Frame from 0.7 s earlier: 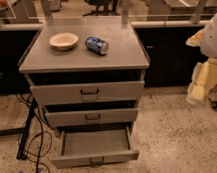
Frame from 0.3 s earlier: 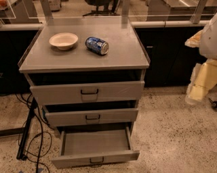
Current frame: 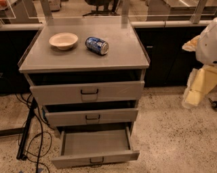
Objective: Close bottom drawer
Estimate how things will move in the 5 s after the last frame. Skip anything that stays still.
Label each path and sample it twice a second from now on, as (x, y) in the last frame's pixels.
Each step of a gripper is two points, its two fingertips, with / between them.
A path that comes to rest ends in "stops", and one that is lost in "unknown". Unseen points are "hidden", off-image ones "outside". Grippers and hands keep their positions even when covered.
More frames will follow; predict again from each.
robot gripper with yellow fingers: (183, 48)/(186, 106) (165, 80)/(167, 115) (154, 100)/(155, 116) (149, 110)/(149, 115) (143, 115)/(142, 119) (134, 124)/(134, 128) (128, 132)/(128, 135) (124, 136)/(124, 139) (121, 139)/(121, 142) (118, 143)/(118, 146) (118, 147)/(118, 149)

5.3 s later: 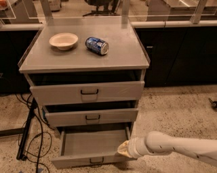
gray bottom drawer with black handle: (96, 147) (96, 147) (96, 147) (96, 147) (96, 147) (96, 147) (96, 147) (96, 147) (96, 147) (95, 140) (95, 130)
robot gripper with yellow fingers: (118, 149)/(118, 152) (116, 150)/(116, 153) (115, 151)/(115, 154) (114, 156)/(113, 158) (114, 159)/(113, 162) (113, 160)/(112, 162) (113, 160)/(112, 162) (113, 159)/(112, 163) (113, 157)/(112, 167) (112, 151)/(109, 167) (110, 147)/(109, 154)

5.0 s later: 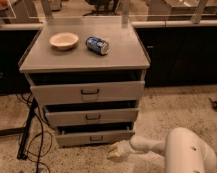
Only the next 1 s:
robot gripper with yellow fingers: (110, 147)/(109, 154) (110, 142)/(109, 147) (110, 137)/(110, 140)

